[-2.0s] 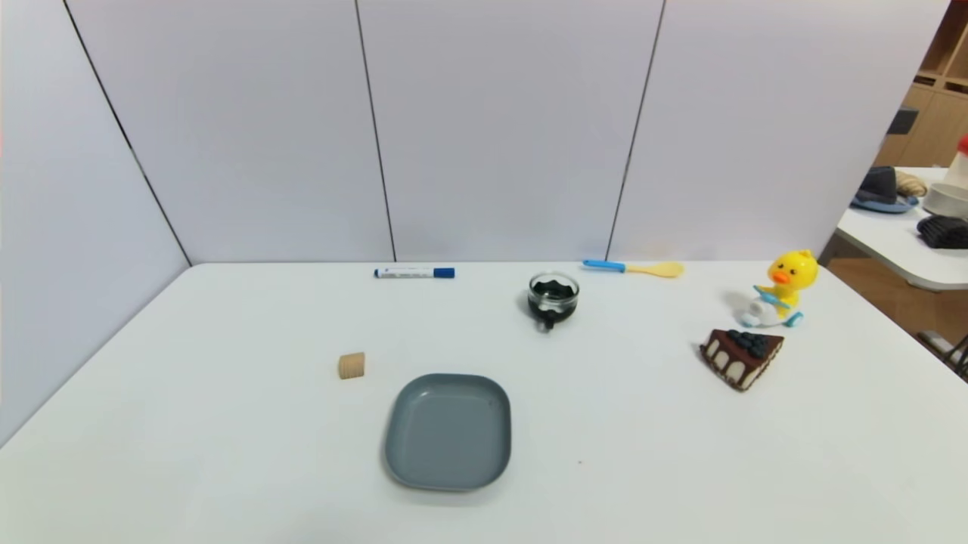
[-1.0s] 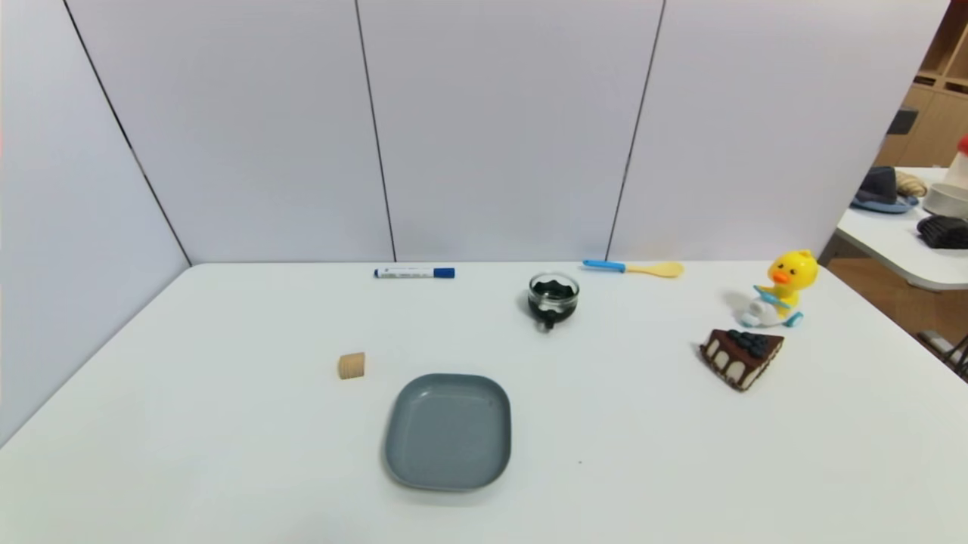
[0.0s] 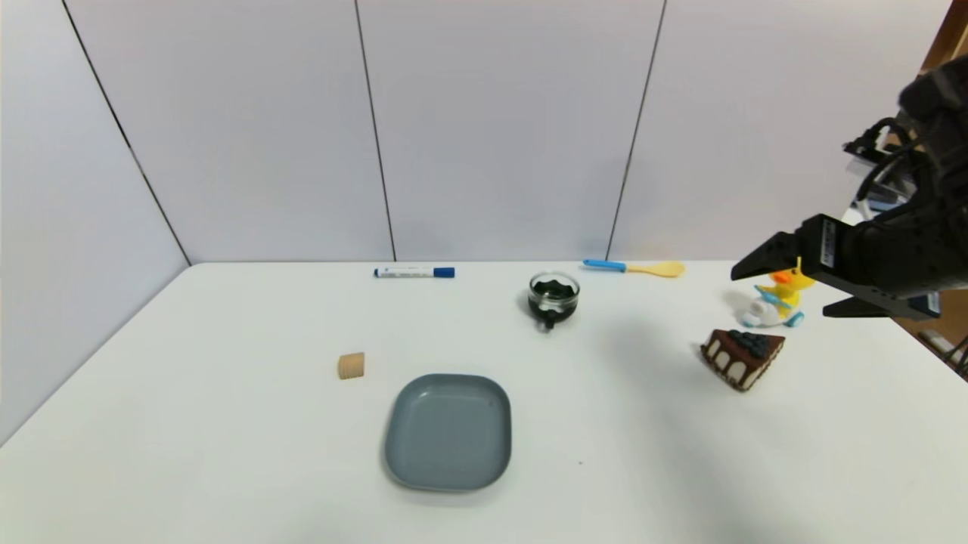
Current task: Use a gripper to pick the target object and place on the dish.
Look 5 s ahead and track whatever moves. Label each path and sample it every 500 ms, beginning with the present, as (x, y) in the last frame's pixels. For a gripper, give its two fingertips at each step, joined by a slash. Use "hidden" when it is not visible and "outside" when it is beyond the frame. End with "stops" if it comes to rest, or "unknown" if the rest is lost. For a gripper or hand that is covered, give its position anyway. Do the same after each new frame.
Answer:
chocolate cake slice: (741, 358) (741, 358) (741, 358) (741, 358) (741, 358) (743, 360) (744, 362) (745, 361) (743, 347) (729, 339) (701, 342)
robot's right gripper: (742, 274)/(836, 307) (704, 280)/(794, 317) (707, 288)/(787, 325) (722, 296)/(802, 334) (738, 315)/(827, 355) (729, 331)/(815, 374) (727, 339)/(794, 374) (738, 351)/(776, 371) (733, 336)/(771, 358) (705, 317)/(747, 337) (670, 327)/(710, 331)

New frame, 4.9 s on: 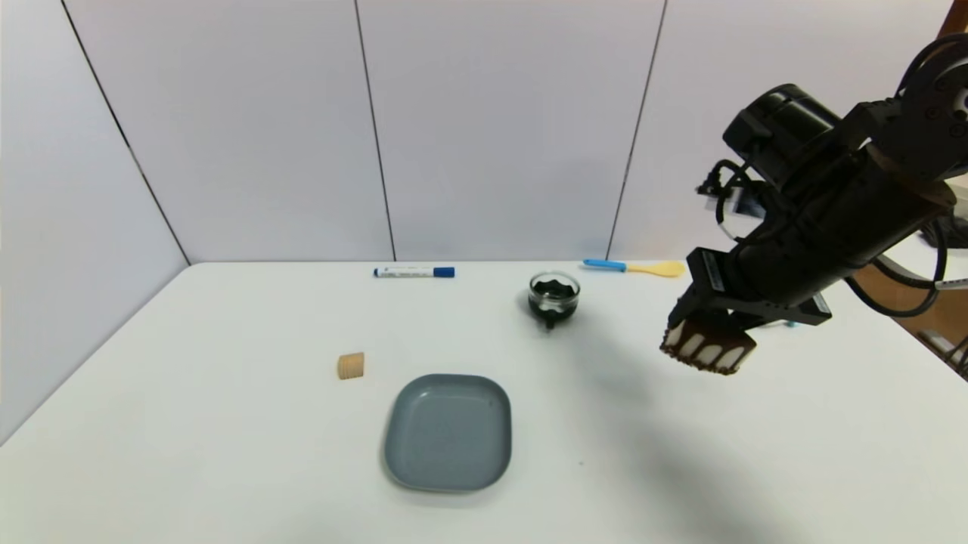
chocolate cake slice: (709, 340) (646, 358) (569, 378) (481, 397) (428, 419) (422, 427) (429, 430) stops
robot's right gripper: (676, 323)/(717, 330) (631, 360)/(659, 346) (563, 384)/(574, 355) (474, 406)/(484, 369) (414, 434)/(424, 394) (420, 441)/(428, 402) (424, 446)/(437, 386) (462, 429)/(477, 354) (608, 393)/(624, 323) (799, 408)/(839, 343) (933, 486)/outside

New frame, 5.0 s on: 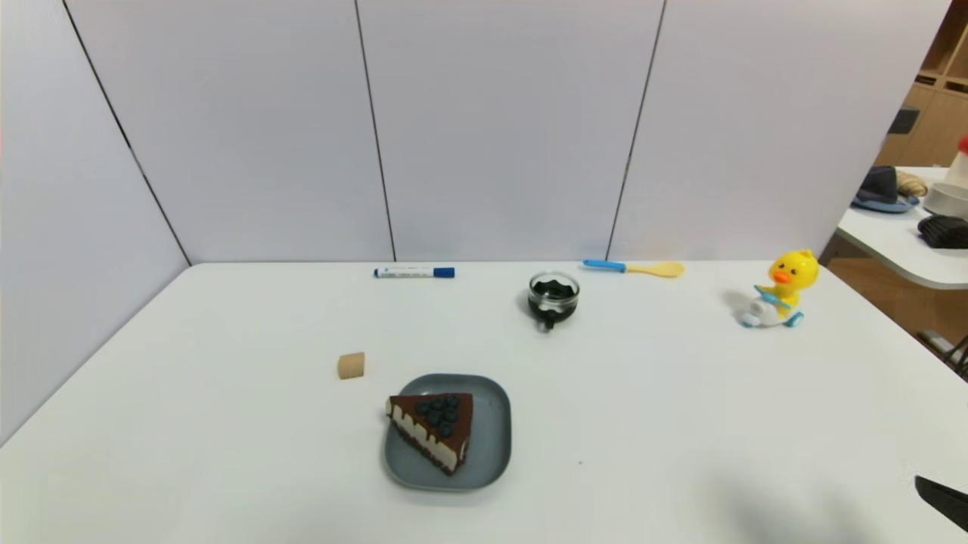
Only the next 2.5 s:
robot's right gripper: (933, 486)/outside outside stops

